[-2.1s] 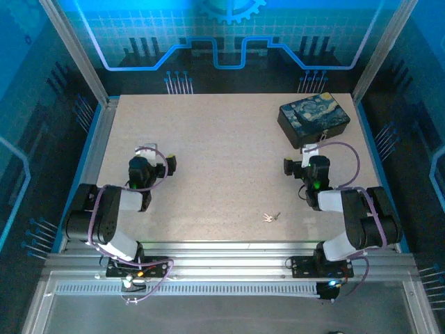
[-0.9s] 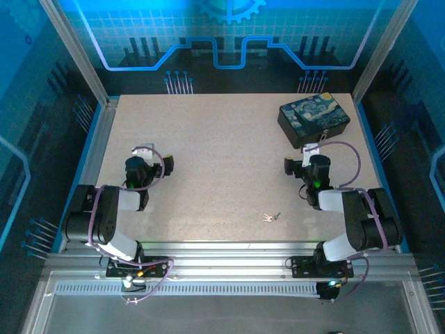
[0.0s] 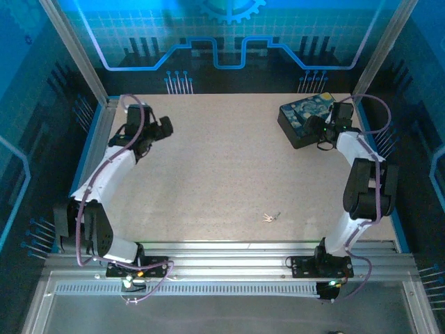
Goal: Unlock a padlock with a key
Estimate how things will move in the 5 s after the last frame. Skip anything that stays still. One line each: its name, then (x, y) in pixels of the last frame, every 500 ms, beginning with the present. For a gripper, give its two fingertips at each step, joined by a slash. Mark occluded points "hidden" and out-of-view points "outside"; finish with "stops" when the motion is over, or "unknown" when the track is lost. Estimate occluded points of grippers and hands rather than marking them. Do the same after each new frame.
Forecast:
Starry Night patterned box: (314, 120) (314, 120) (311, 118) (303, 118) (251, 134) (219, 149) (218, 149) (218, 150) (216, 151) stops
small metal padlock: hidden (323, 137) (321, 135) (318, 133) (273, 143) (243, 157) (242, 158) (241, 158) (239, 159) stops
robot's left gripper: (127, 135)/(150, 122) (139, 146)/(163, 137) (143, 146)/(168, 138) (147, 145)/(172, 138) (163, 148)/(188, 141) (171, 155)/(195, 146) (171, 163)/(193, 153) (177, 167)/(199, 156) (173, 166)/(194, 153) (170, 168)/(190, 154) (181, 174)/(199, 158)
robot's right gripper: (313, 124)/(330, 133) (328, 121)/(346, 131) (325, 119)/(340, 129) (316, 118)/(327, 124) (267, 129)/(279, 131) (234, 145)/(247, 144) (244, 125)/(259, 124) (241, 121)/(255, 121) (236, 125)/(247, 124) (235, 133)/(246, 130) (233, 127)/(243, 123)

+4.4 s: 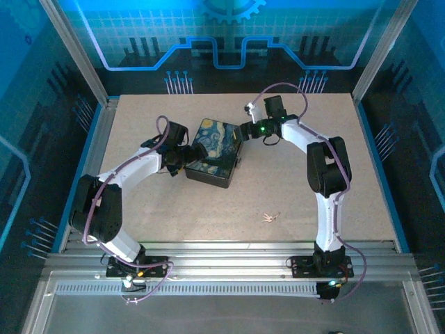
Starry Night patterned box: (215, 153) (216, 153) (216, 153) (219, 151) (222, 145) stops
small metal padlock: (238, 161) (238, 162) (238, 163) (234, 168) (229, 166) (226, 164) stops
robot's left gripper: (171, 165)/(191, 152) (179, 174)/(198, 159) (180, 169)/(199, 154) (178, 155)/(198, 143) (180, 138)/(200, 127) (175, 132)/(197, 124) (144, 120)/(168, 111) (166, 144)/(191, 138) (169, 156)/(195, 150) stops
robot's right gripper: (235, 133)/(247, 130) (233, 126)/(244, 122) (235, 133)/(245, 129) (243, 145)/(254, 142) (243, 143)/(256, 144) (242, 146)/(257, 148) (260, 160)/(273, 162) (275, 200)/(284, 202) (275, 212)/(283, 215) (272, 214)/(278, 216) (271, 210)/(273, 210)

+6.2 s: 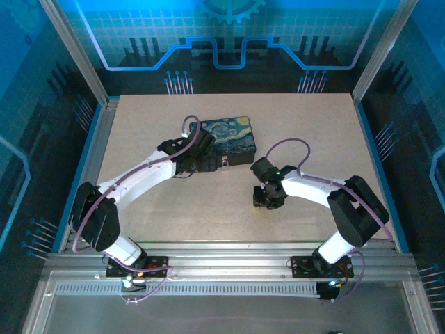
bunch of small keys: (260, 207) (259, 204) (258, 201) (254, 197) (247, 193) (243, 190) (241, 186) (238, 183) (235, 182) (231, 184) (231, 193)
robot's left gripper: (171, 158)/(197, 154) (173, 159)/(199, 156) (187, 165)/(211, 159) (217, 173)/(228, 164) (225, 180)/(230, 171) (224, 182)/(228, 174) (223, 182)/(226, 175) (224, 181)/(226, 176) (223, 177)/(223, 175) (217, 171)/(217, 171) (211, 168)/(211, 168)
robot's right gripper: (259, 201)/(266, 202) (259, 197)/(261, 197) (261, 198)/(261, 198) (260, 191)/(261, 192) (253, 190)/(254, 190) (247, 186)/(247, 186) (244, 182)/(245, 182) (241, 179)/(241, 179) (239, 178)/(239, 178) (236, 178)/(237, 183) (244, 176)/(249, 183)

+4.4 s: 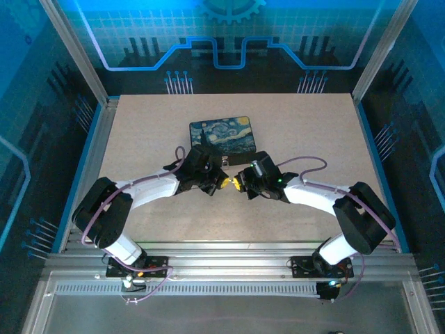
bunch of small keys: (232, 182) (231, 193) (232, 194) (232, 194) (232, 194) (232, 195) (233, 196) (236, 195) (241, 193) (245, 193) (246, 196)
robot's left gripper: (218, 173)/(218, 173) (215, 167)/(215, 167) (188, 167)/(190, 165) (184, 170)/(187, 168) (184, 169)/(187, 167) (184, 169)/(187, 167) (184, 168)/(186, 166) (187, 170)/(189, 168) (203, 174)/(207, 171) (197, 172)/(203, 167) (194, 171)/(200, 167)
robot's right gripper: (236, 179)/(237, 180) (246, 178)/(250, 185) (223, 182)/(231, 185) (225, 190)/(233, 191) (228, 191)/(236, 191) (225, 190)/(233, 190) (230, 190)/(233, 190) (242, 191)/(243, 191) (243, 181)/(243, 181) (249, 191)/(250, 191) (252, 192)/(259, 191)

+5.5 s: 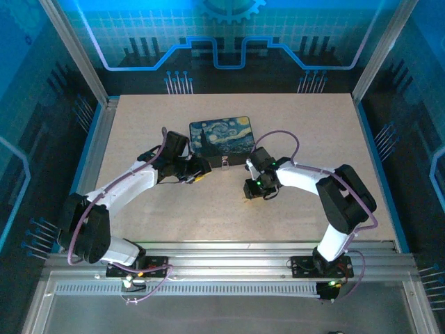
bunch of small keys: (248, 199) (243, 195) (238, 191) (233, 186) (232, 181) stops
robot's left gripper: (193, 171)/(199, 166) (193, 171)/(199, 167) (206, 171)/(212, 167) (218, 169)/(223, 166) (221, 168)/(225, 165) (223, 165)/(226, 163) (223, 166)/(226, 164) (224, 165)/(225, 165) (224, 166)/(224, 166) (222, 164)/(225, 162) (223, 164)/(225, 162)
robot's right gripper: (249, 193)/(255, 192) (250, 190)/(250, 190) (240, 188)/(241, 188) (234, 183)/(235, 183) (234, 175)/(234, 175) stops

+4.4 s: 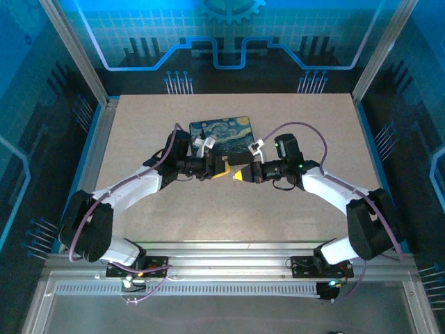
bunch of small keys: (234, 177) (233, 177) (231, 179) (231, 178) (231, 178) (231, 180) (231, 178) (228, 169) stops
robot's left gripper: (222, 164)/(224, 162) (223, 164)/(225, 162) (223, 165)/(225, 162) (223, 165)/(225, 163) (223, 165)/(225, 164) (224, 165)/(224, 165) (220, 162)/(220, 162) (218, 155)/(218, 155) (219, 154)/(219, 154) (219, 152)/(219, 152) (217, 154)/(221, 149)
robot's right gripper: (237, 174)/(237, 174) (236, 174)/(236, 174) (234, 175)/(234, 175) (233, 176)/(233, 176) (233, 175)/(233, 175) (233, 175)/(234, 175) (239, 169)/(242, 170) (232, 166)/(236, 167) (229, 167)/(232, 168) stops

